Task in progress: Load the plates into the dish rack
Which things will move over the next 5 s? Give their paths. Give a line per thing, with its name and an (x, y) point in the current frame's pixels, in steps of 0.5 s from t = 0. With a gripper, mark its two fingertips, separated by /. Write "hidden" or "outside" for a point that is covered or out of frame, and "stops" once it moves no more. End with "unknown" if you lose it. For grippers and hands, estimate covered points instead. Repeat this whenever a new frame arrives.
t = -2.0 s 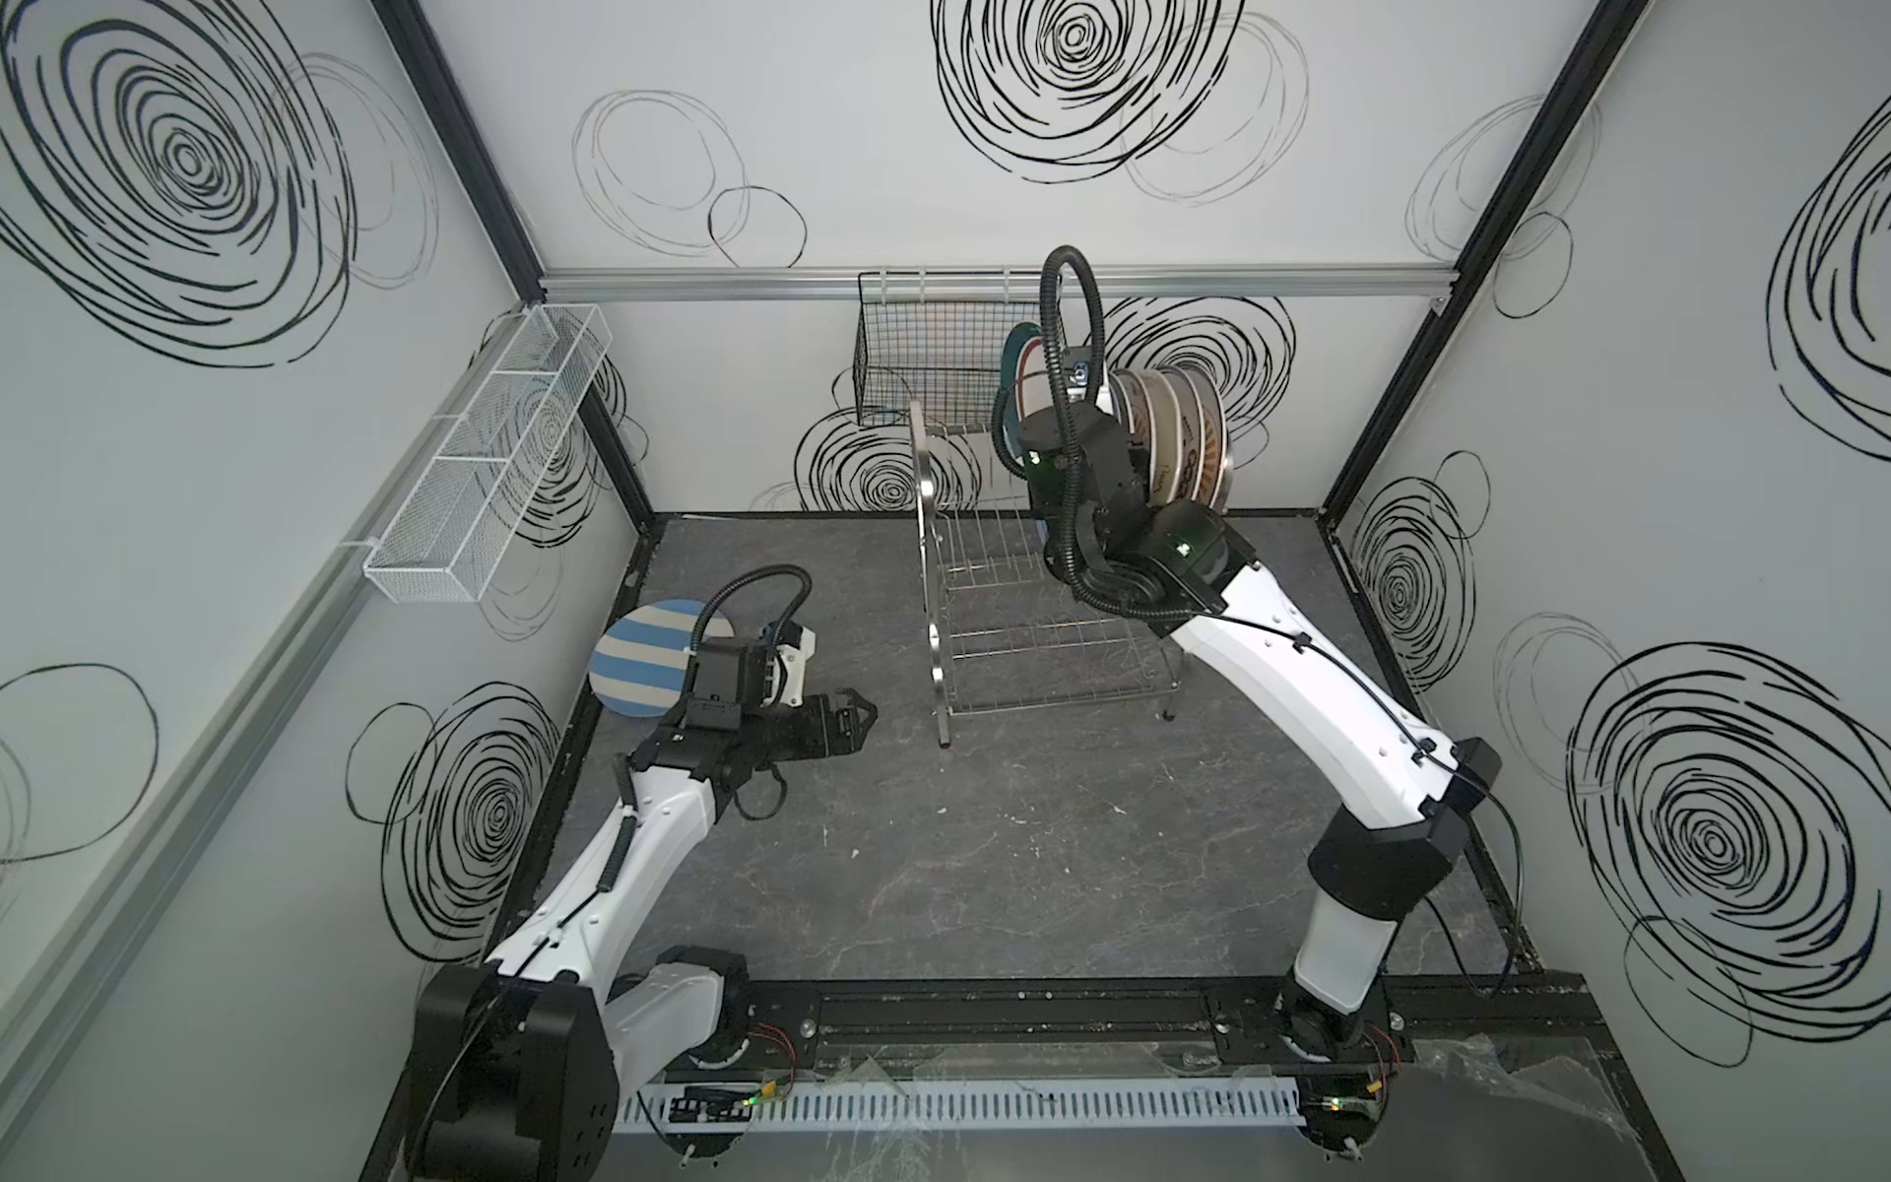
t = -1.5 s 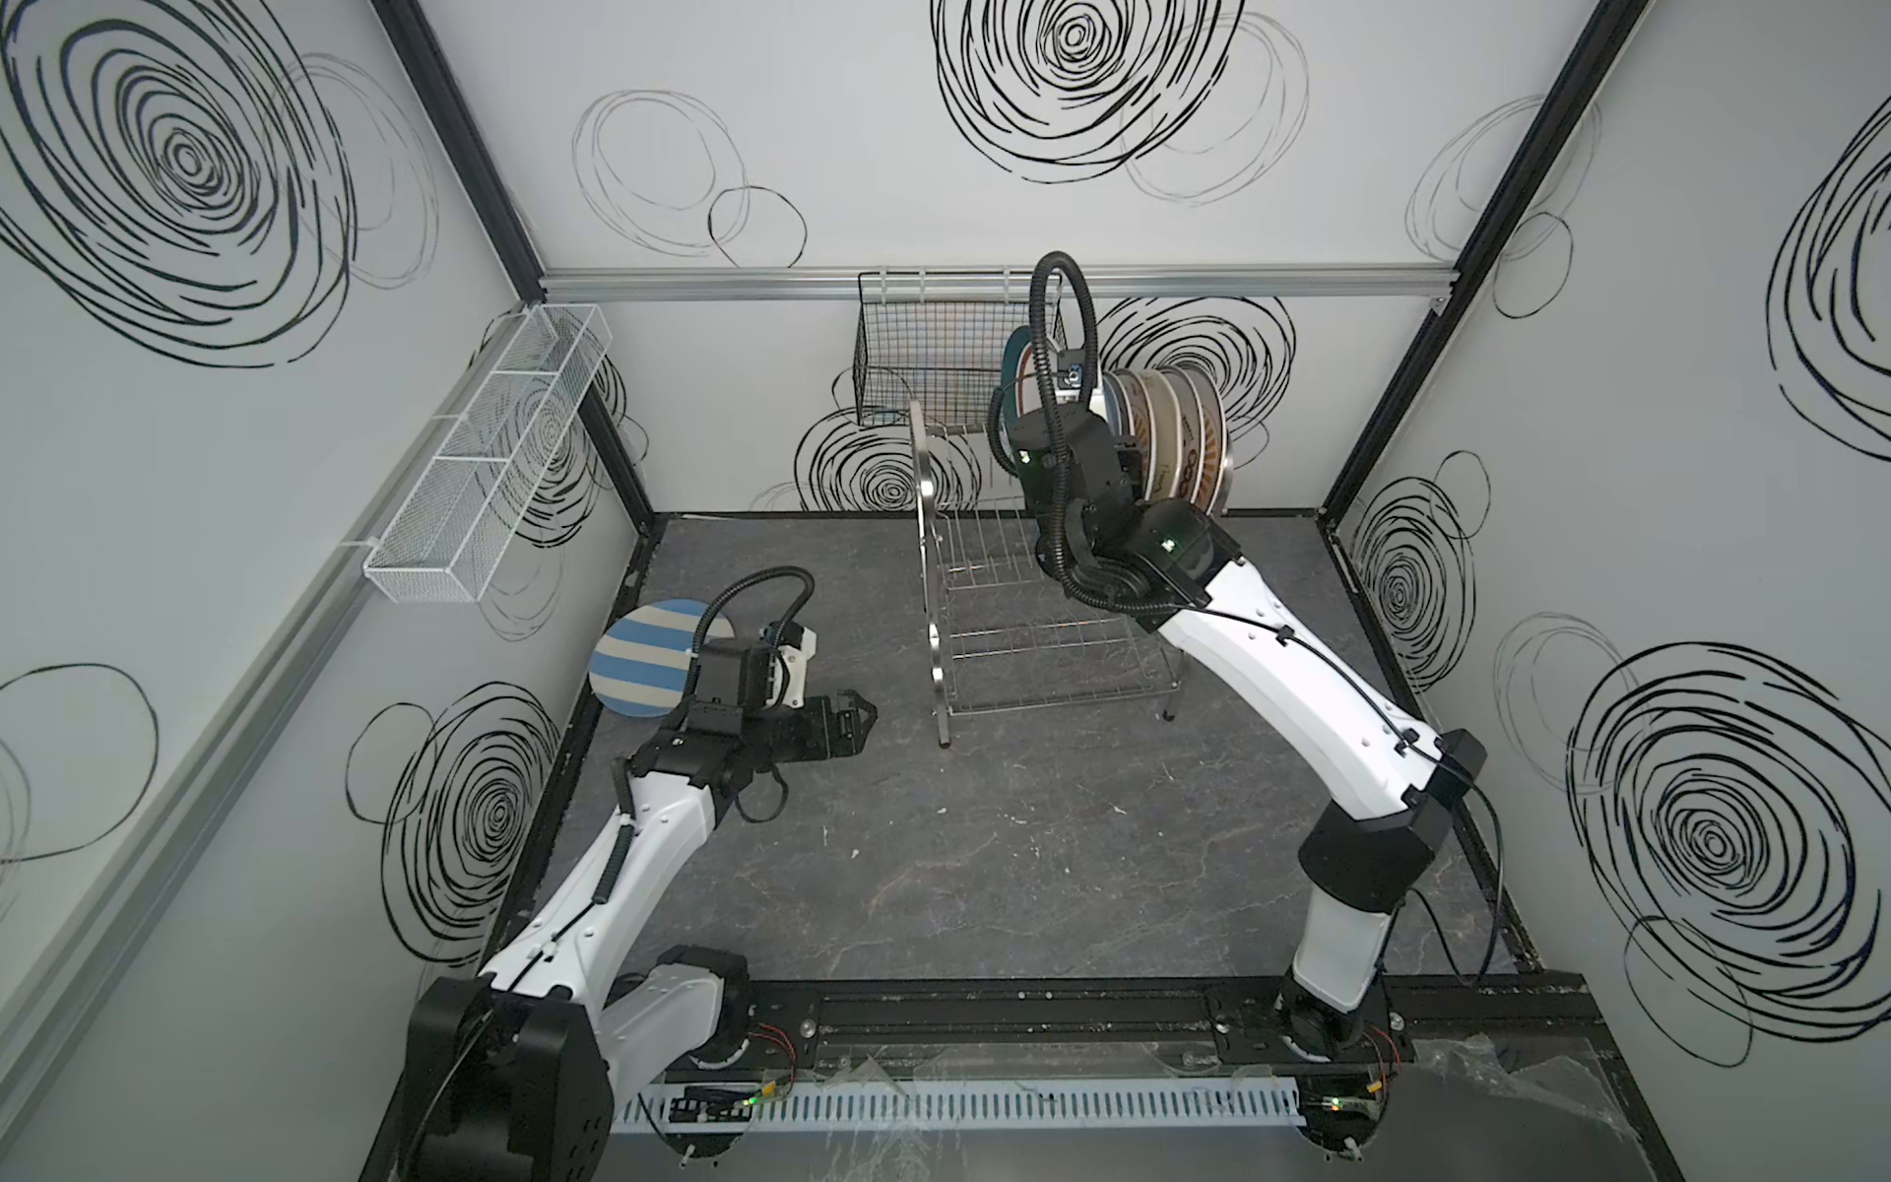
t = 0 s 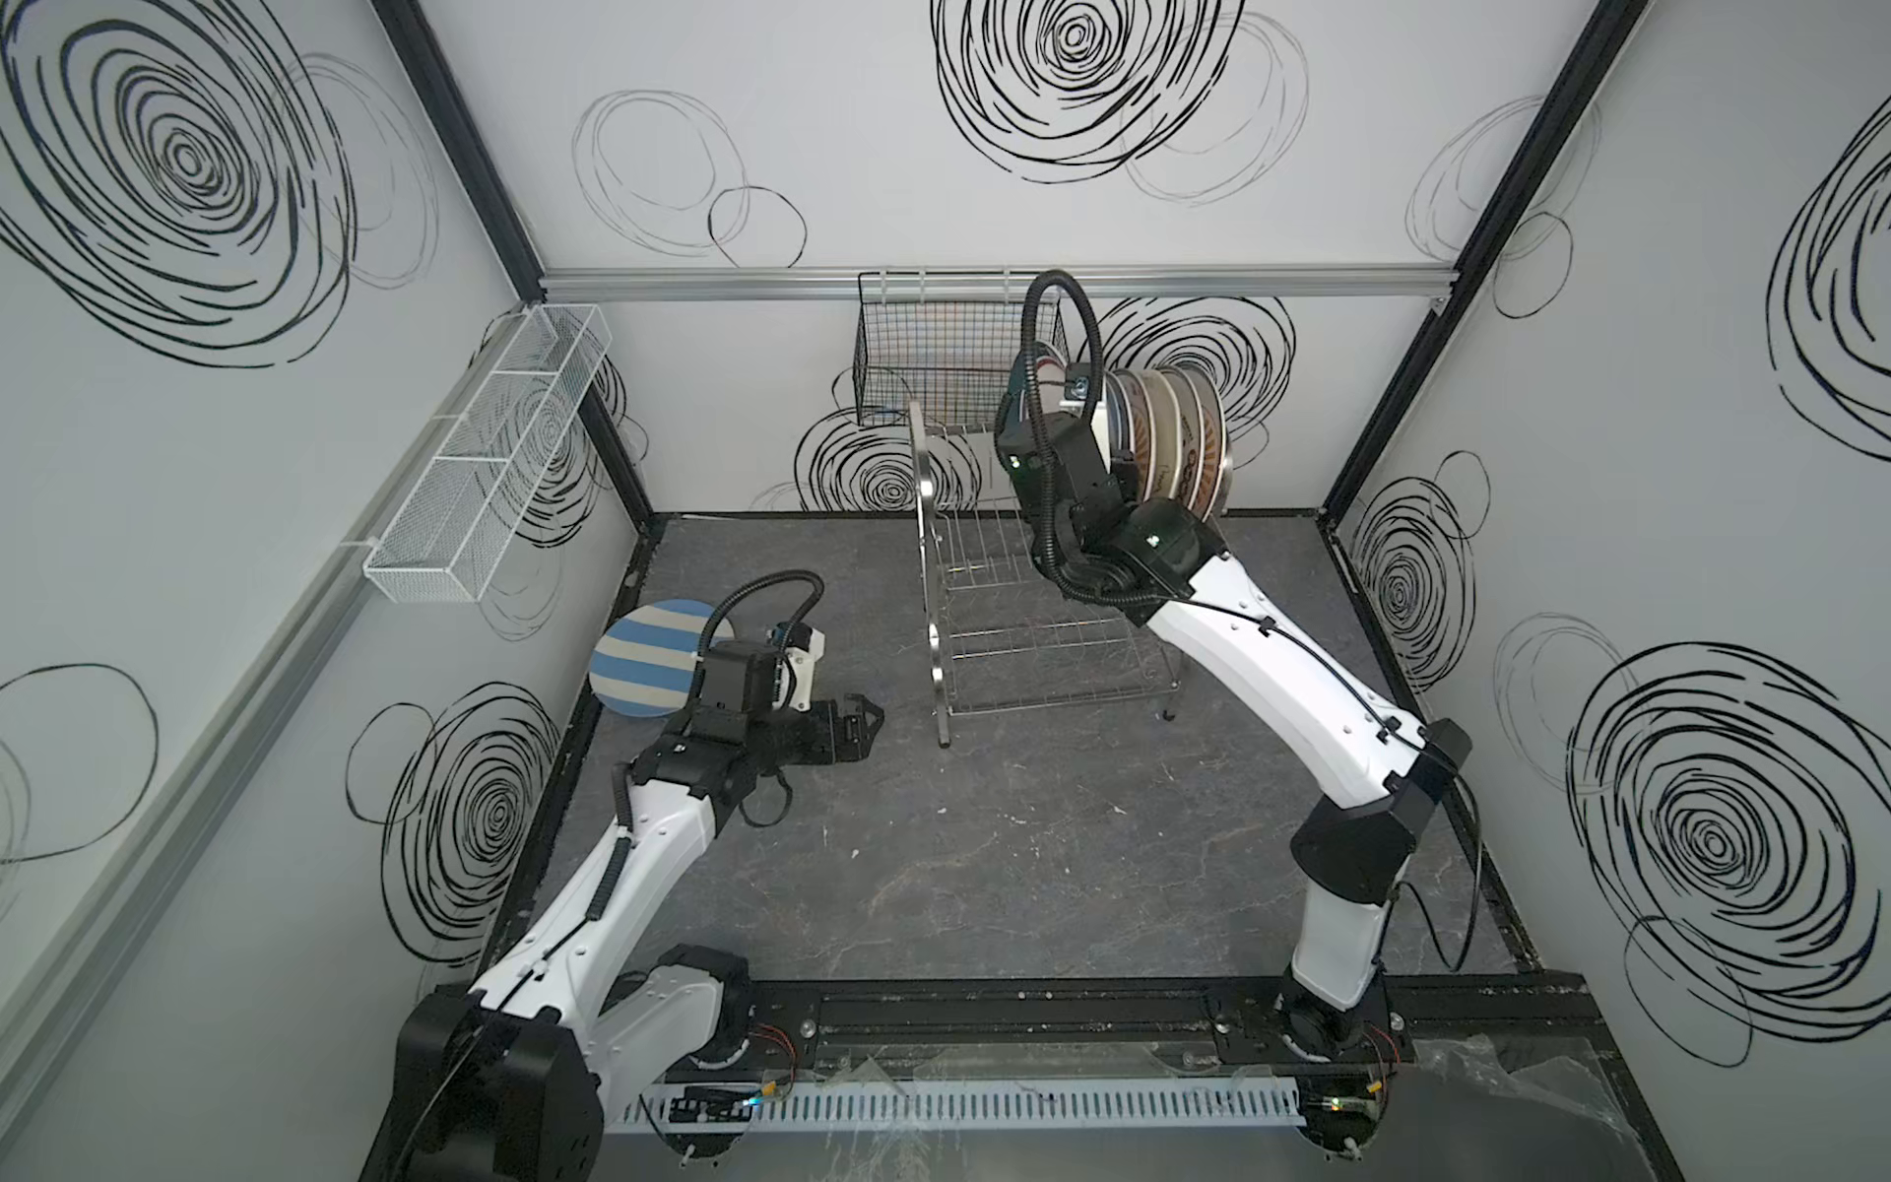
teal-rimmed white plate: (1037, 428) (1022, 417) (1035, 415) (1049, 402) (1045, 406) (1043, 414) (1070, 406) (1073, 433) (1073, 459) (1075, 471) (1078, 479)
robot's left gripper: (826, 714)/(885, 715) (864, 722)/(917, 723) (923, 709)/(970, 717) (970, 736)/(1015, 755) (915, 696)/(969, 706) (955, 707)/(1004, 730) (974, 724)/(1021, 753) (938, 725)/(989, 744) (920, 731)/(973, 744) (875, 715)/(930, 716) (822, 681)/(882, 669)
robot's right gripper: (1085, 450)/(1092, 451) (1074, 442)/(1081, 443) (1073, 436)/(1080, 436) (1100, 434)/(1108, 435) (1098, 436)/(1105, 436) (1093, 442)/(1101, 443) (1116, 436)/(1124, 437) (1122, 451)/(1129, 452) (1114, 473)/(1121, 473) (1107, 471)/(1133, 472) (1088, 450)/(1158, 447)

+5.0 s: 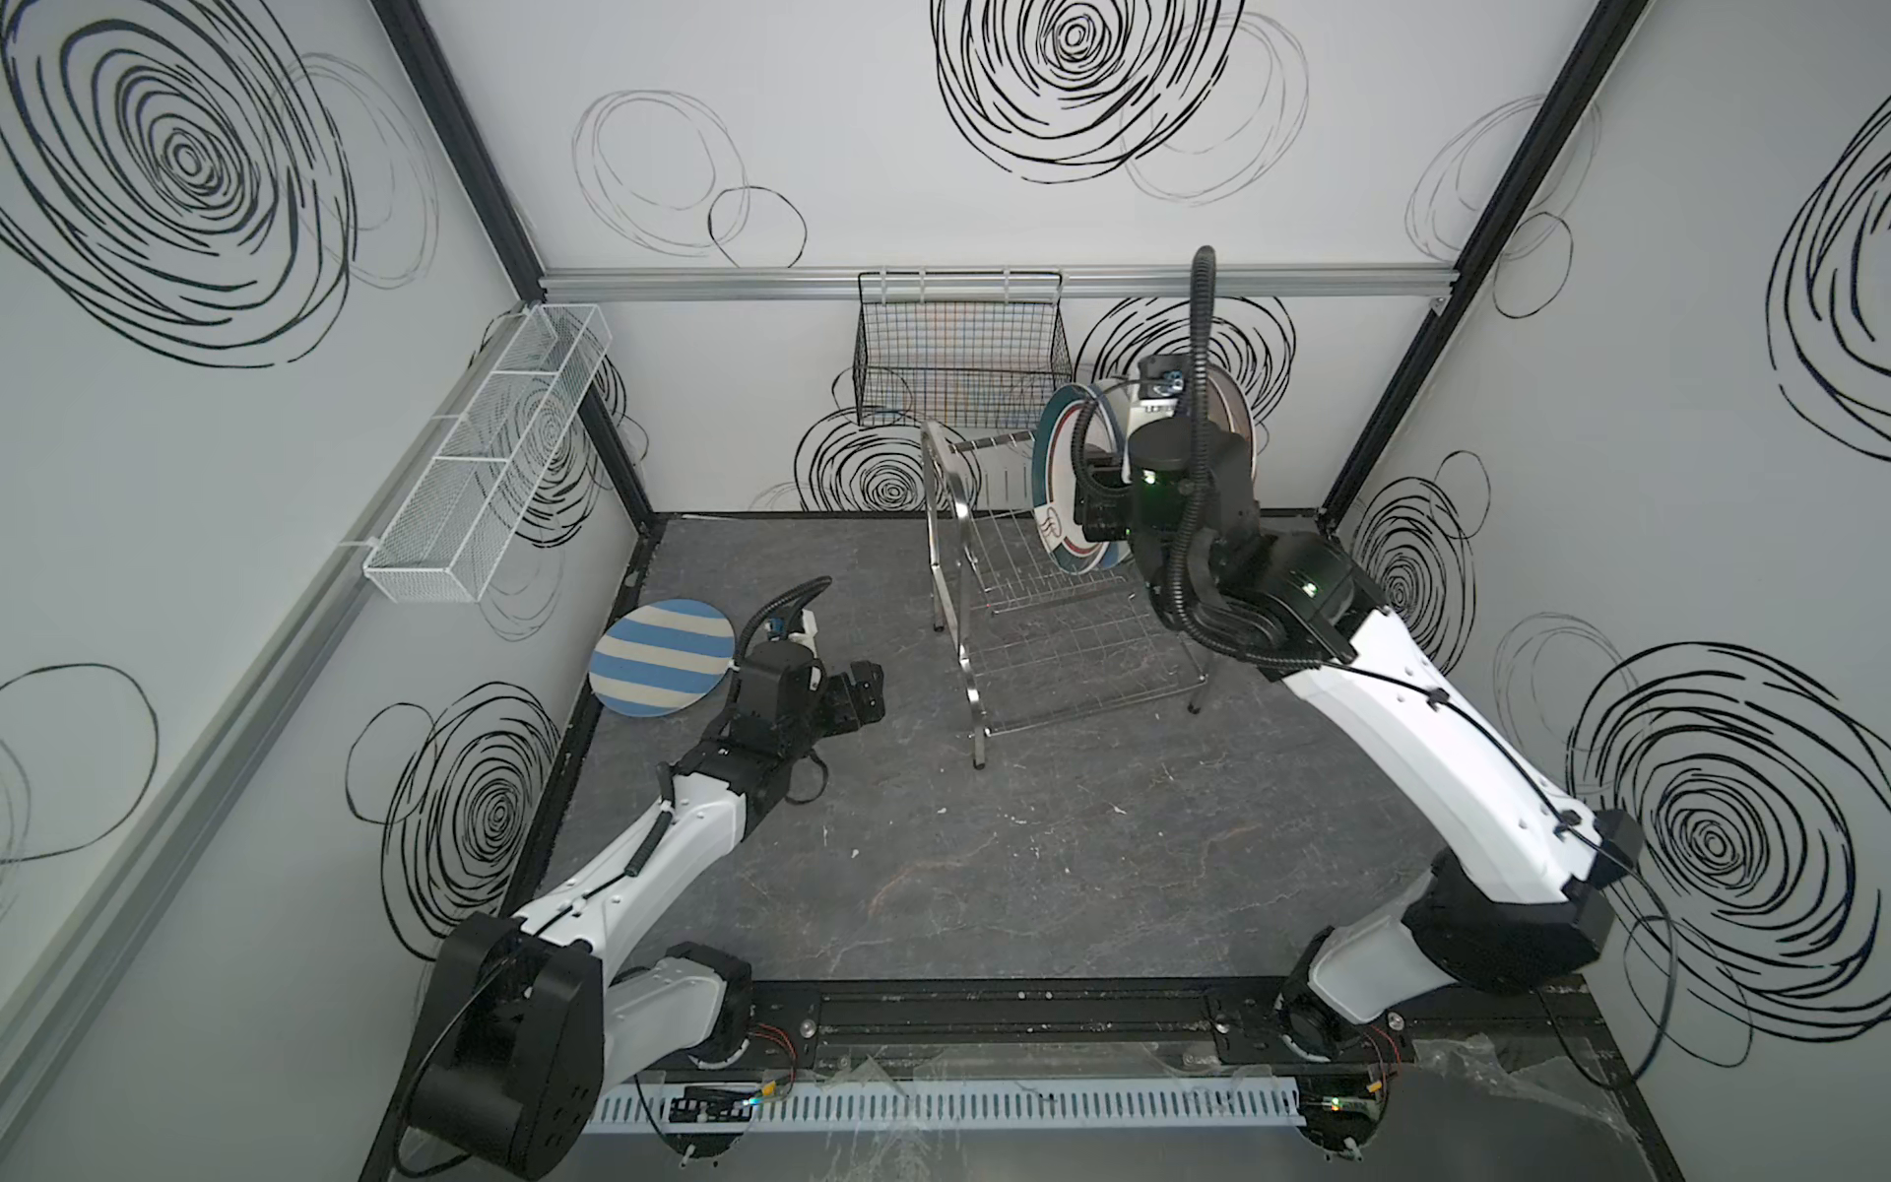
blue and cream striped plate: (662, 659) (662, 659) (662, 659) (664, 658) (667, 656) (673, 656) (733, 665) (774, 694) (808, 726) (841, 759) (861, 787)
robot's left gripper: (822, 681)/(882, 669) (790, 617)/(858, 602) (738, 644)/(799, 623) (722, 643)/(782, 621) (713, 640)/(773, 621) (723, 652)/(782, 633) (783, 691)/(839, 671) (850, 771)/(904, 753) (841, 710)/(902, 695) (817, 652)/(875, 637) (821, 687)/(876, 671)
robot's right gripper: (1088, 450)/(1158, 447) (1088, 620)/(1162, 584) (1052, 770)/(1101, 725) (1046, 806)/(1091, 764) (1051, 814)/(1094, 774) (1049, 814)/(1093, 776) (1043, 811)/(1085, 774) (1047, 811)/(1088, 776) (1052, 820)/(1091, 788) (1052, 835)/(1093, 807) (1038, 841)/(1079, 820)

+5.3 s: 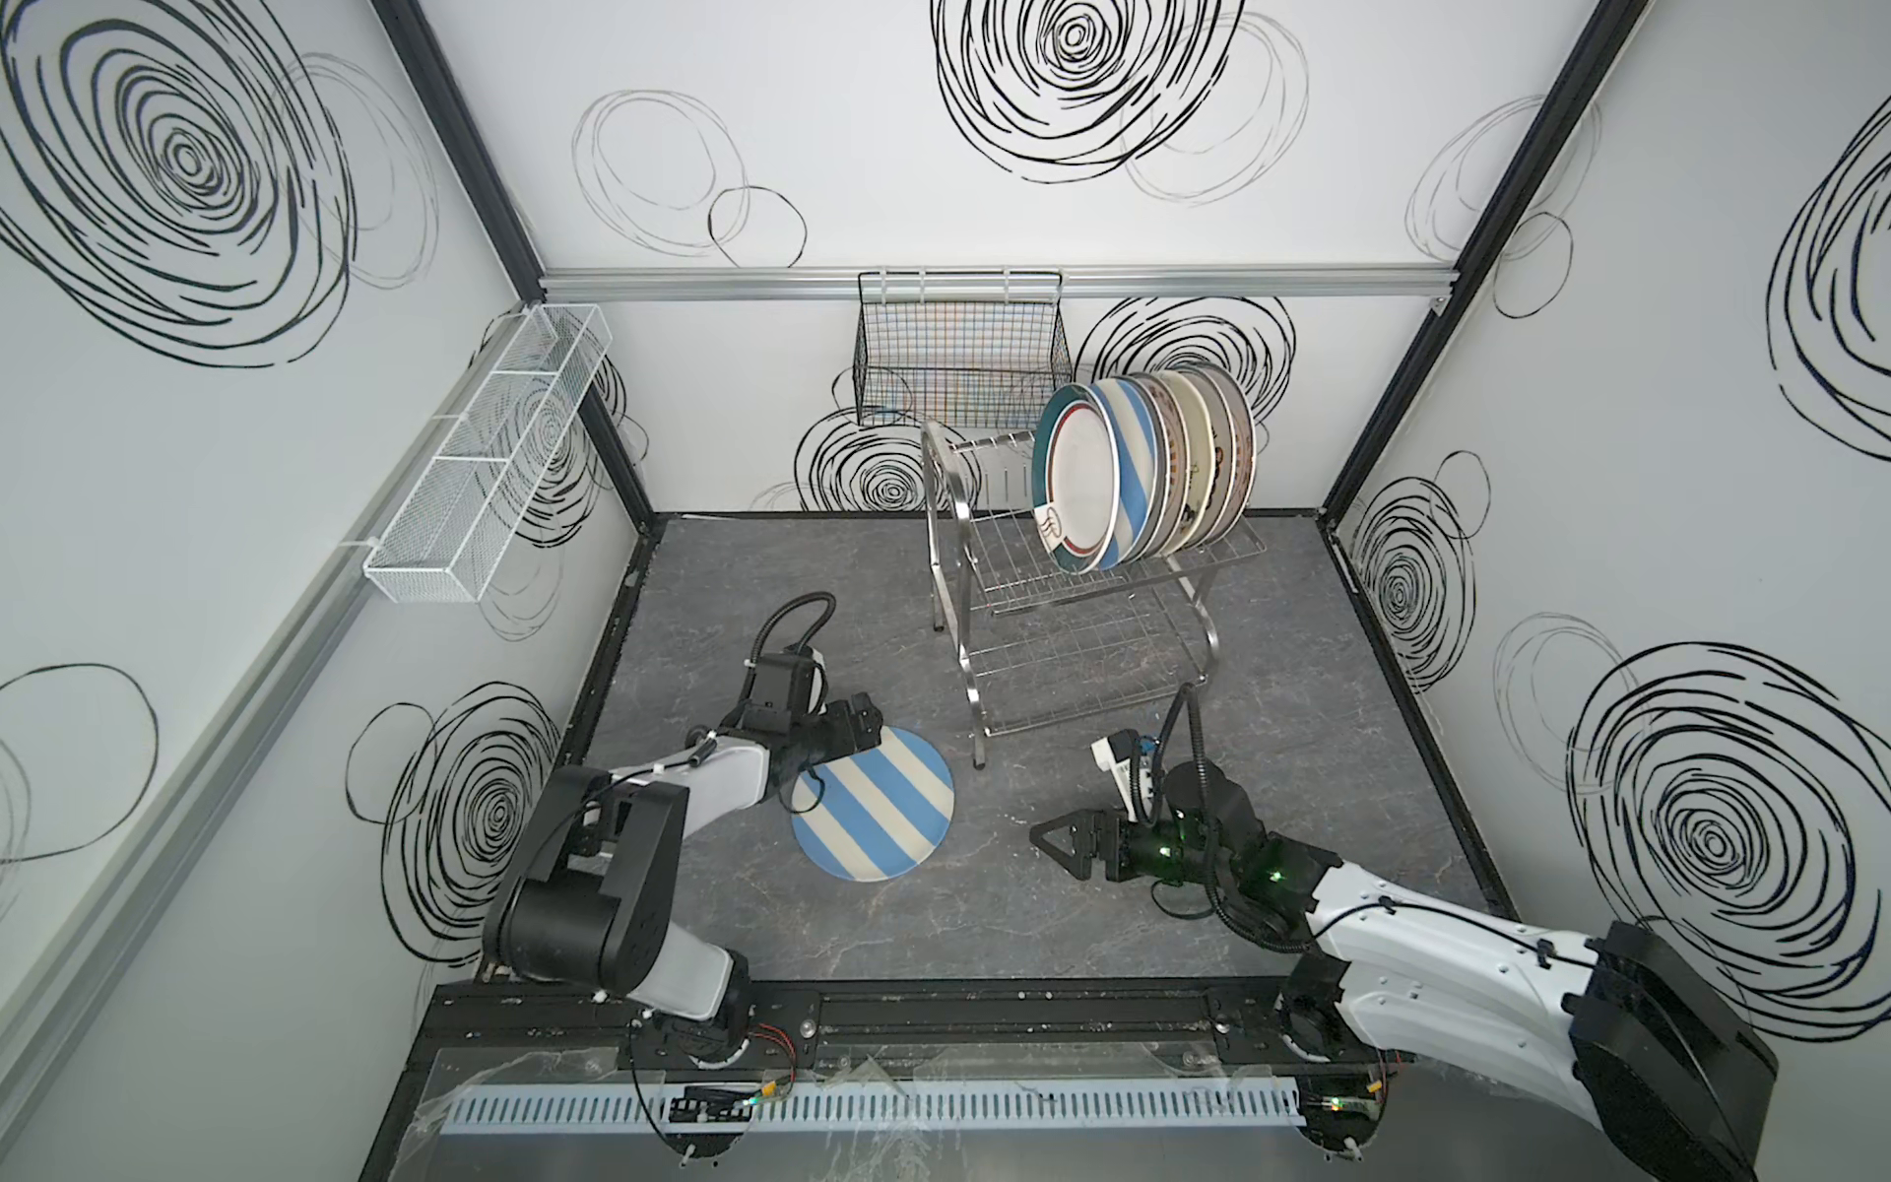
blue and cream striped plate: (872, 804) (916, 842) (925, 848) (935, 853) (910, 741) (878, 600) (967, 491) (1096, 420) (1093, 443) (1081, 449) (1064, 440)
robot's left gripper: (830, 731)/(884, 713) (868, 776)/(920, 764) (888, 789)/(939, 781) (890, 791)/(940, 782) (776, 668)/(830, 652) (743, 695)/(796, 673) (759, 698)/(811, 679) stops
robot's right gripper: (1031, 838)/(1070, 834) (1014, 848)/(1048, 856) (983, 840)/(1008, 849) (986, 832)/(988, 832) (956, 778)/(959, 778) (939, 588)/(944, 586) (1026, 487)/(1032, 485) (1146, 445)/(1153, 445) (1129, 458)/(1136, 458) (1118, 453)/(1123, 454) (1107, 438)/(1113, 438)

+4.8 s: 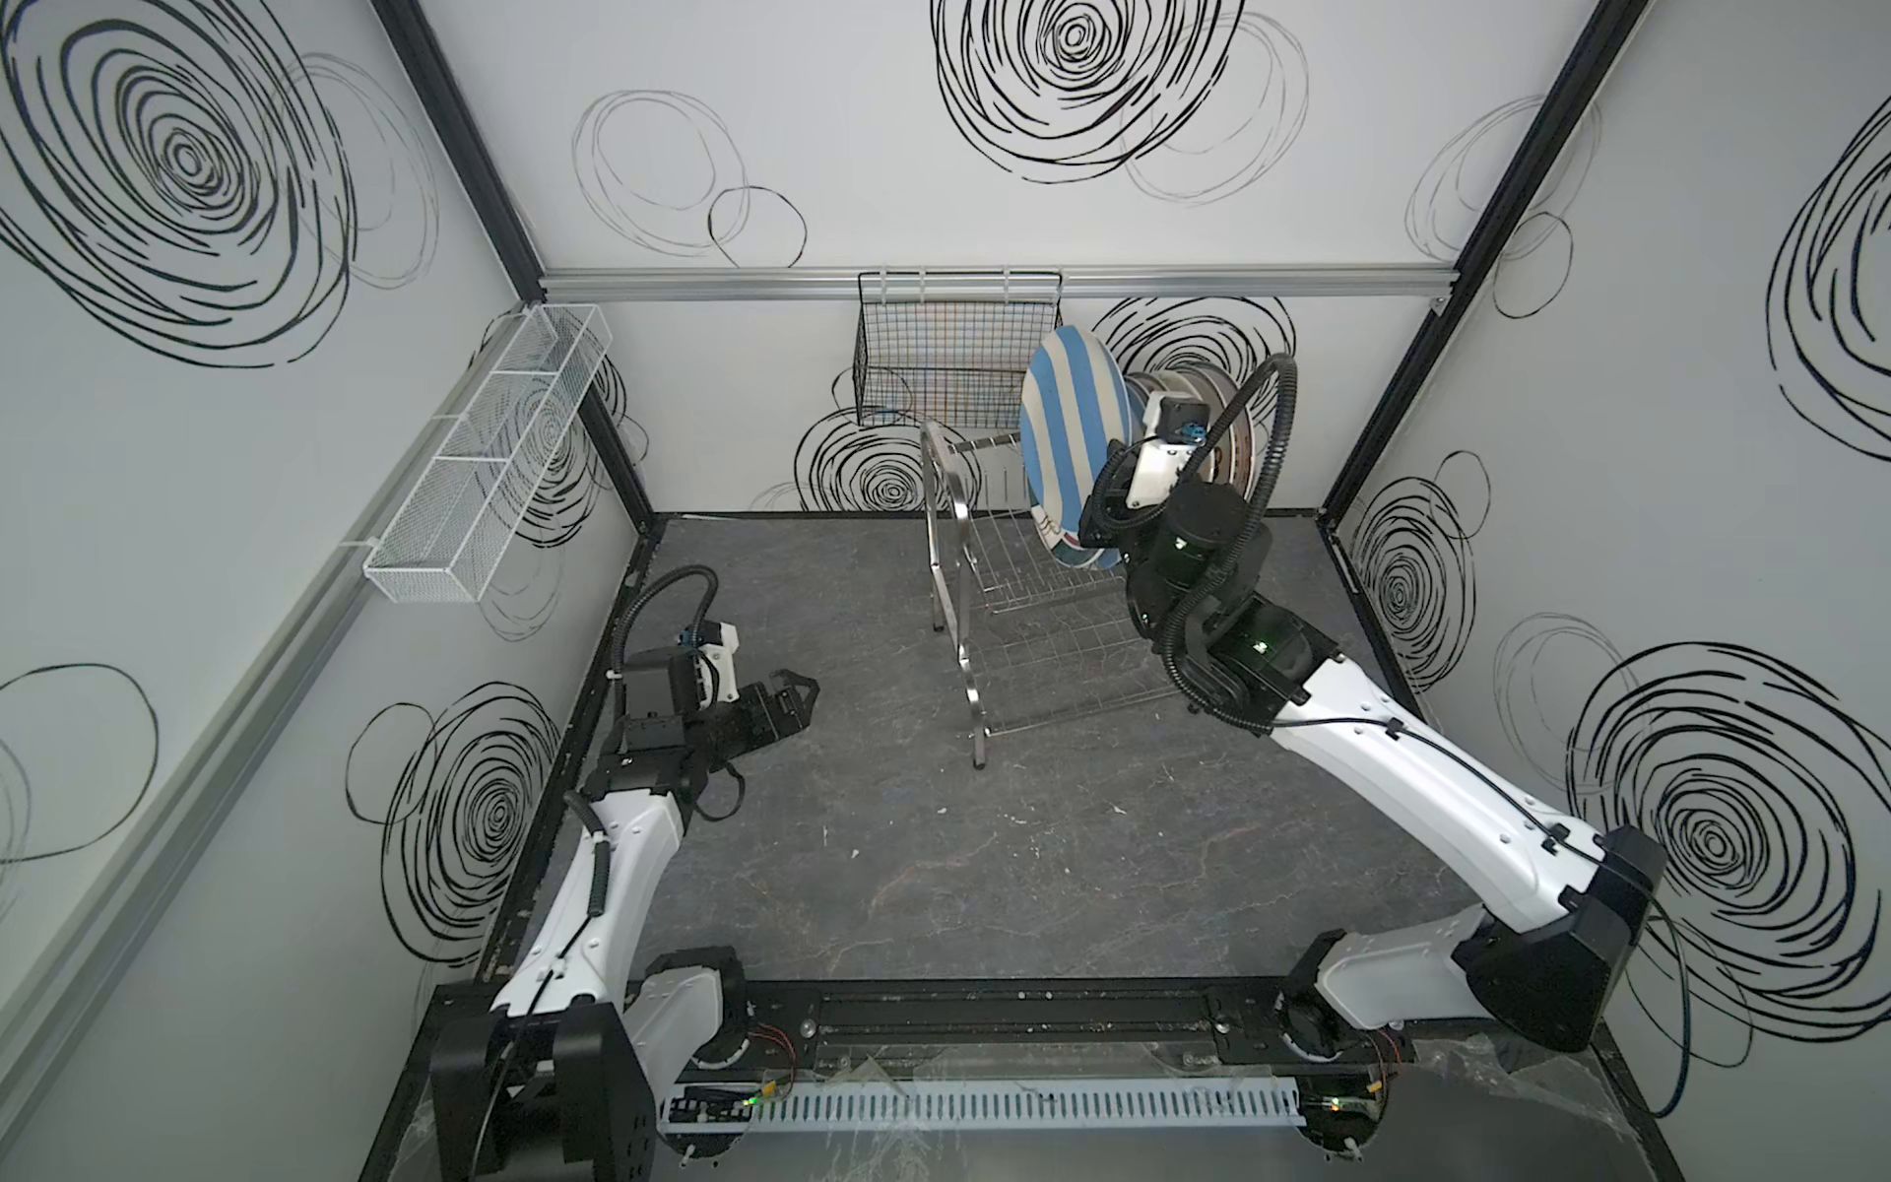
blue and cream striped plate: (1078, 440) (1043, 440) (1052, 431) (1024, 431) (1020, 431) (1029, 433) (1033, 441) (1037, 449) (1043, 460) (1061, 482) (1061, 482)
robot's left gripper: (765, 703)/(818, 684) (765, 703)/(818, 685) (765, 703)/(818, 685) (765, 702)/(818, 684) (765, 703)/(818, 684) (765, 703)/(818, 684) (765, 702)/(818, 684) (765, 702)/(818, 684) (765, 702)/(818, 684) (760, 697)/(814, 680) (744, 667)/(807, 653)
robot's right gripper: (1114, 445)/(1119, 445) (1082, 450)/(1087, 450) (1089, 442)/(1095, 441) (1063, 436)/(1069, 436) (1056, 445)/(1062, 444) (1064, 436)/(1070, 436) (1073, 434)/(1079, 434) (1077, 443)/(1082, 442) (1070, 466)/(1075, 465) (1060, 469)/(1093, 466) (1121, 457)/(1209, 453)

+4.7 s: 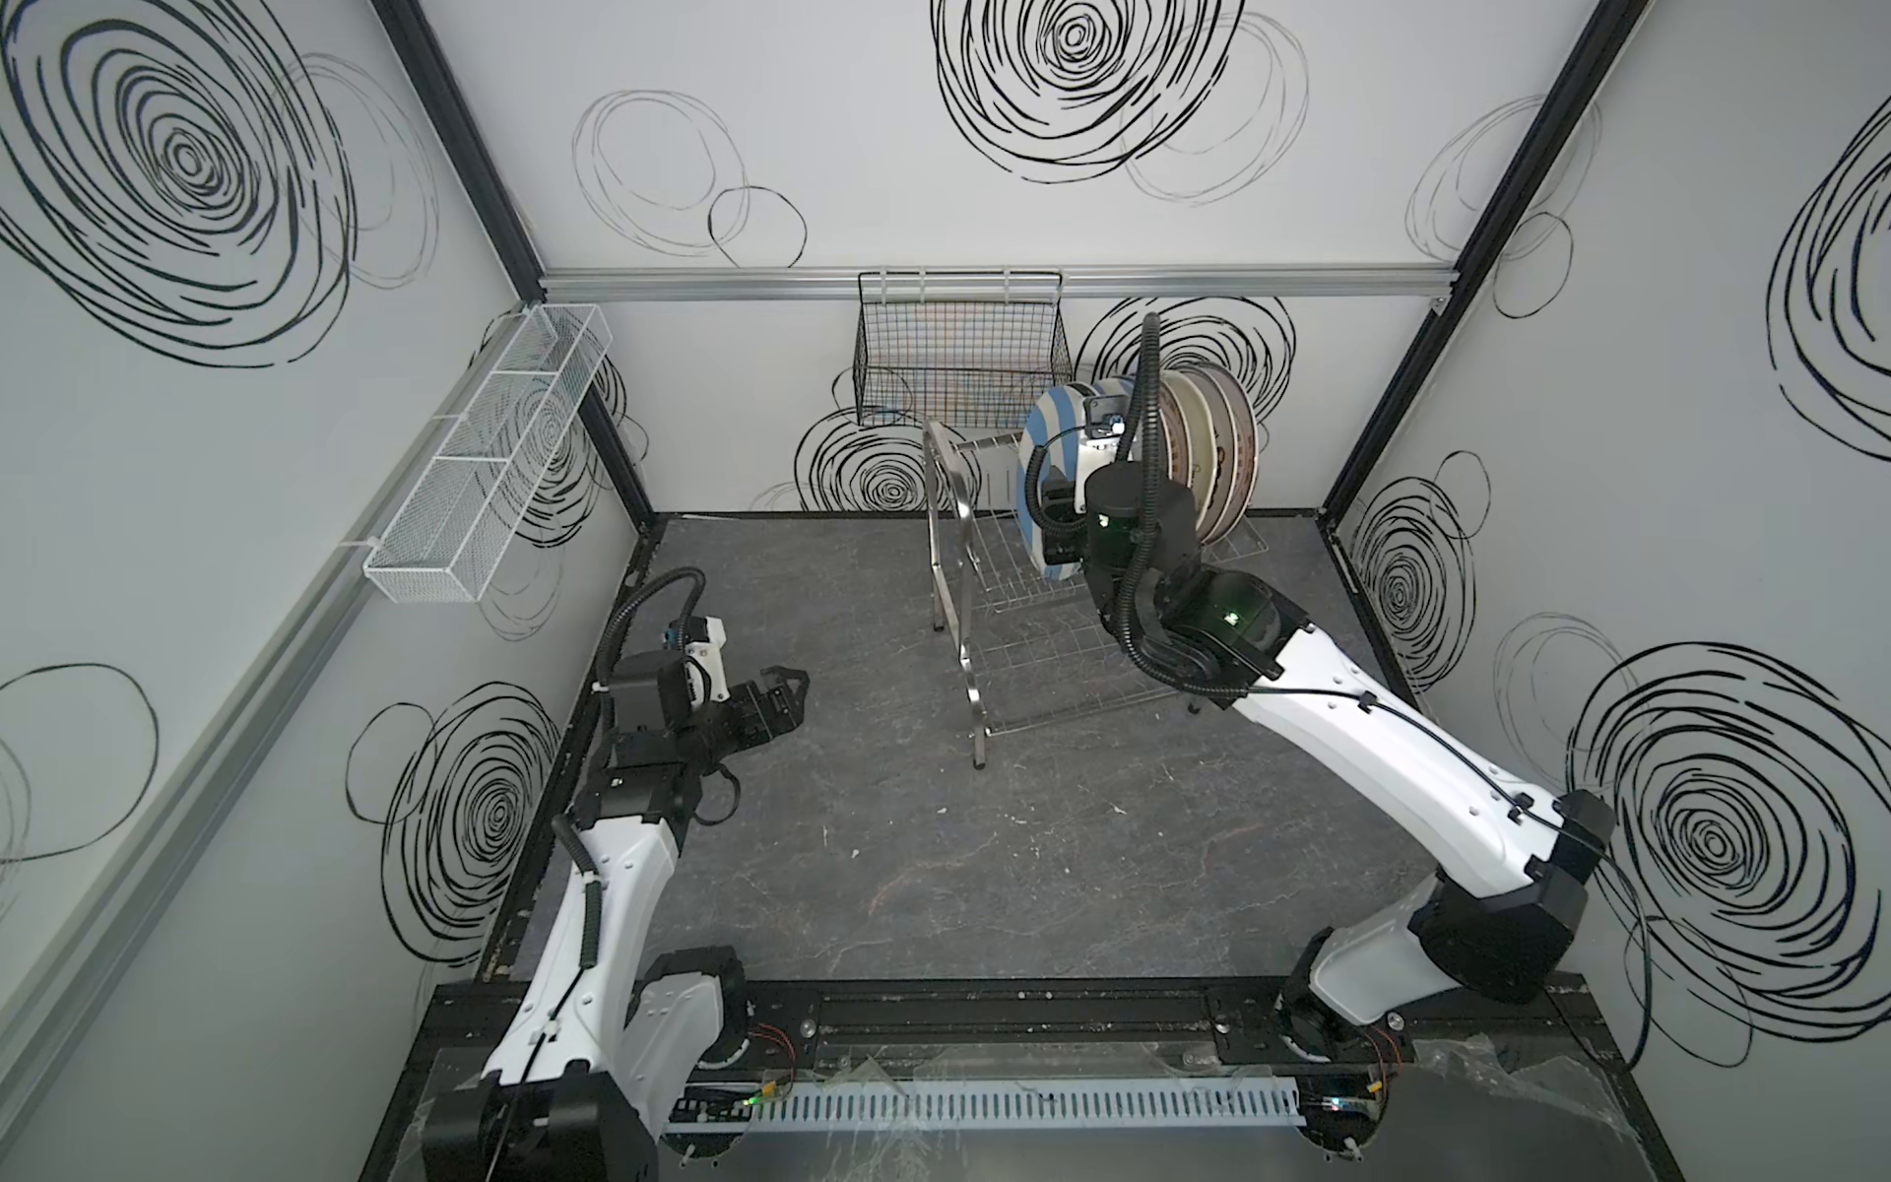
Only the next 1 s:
robot's left gripper: (751, 693)/(808, 677) (738, 654)/(805, 639) (692, 669)/(764, 649)
robot's right gripper: (1053, 470)/(1108, 465) (1215, 483)/(1310, 490) (1232, 657)/(1319, 674)

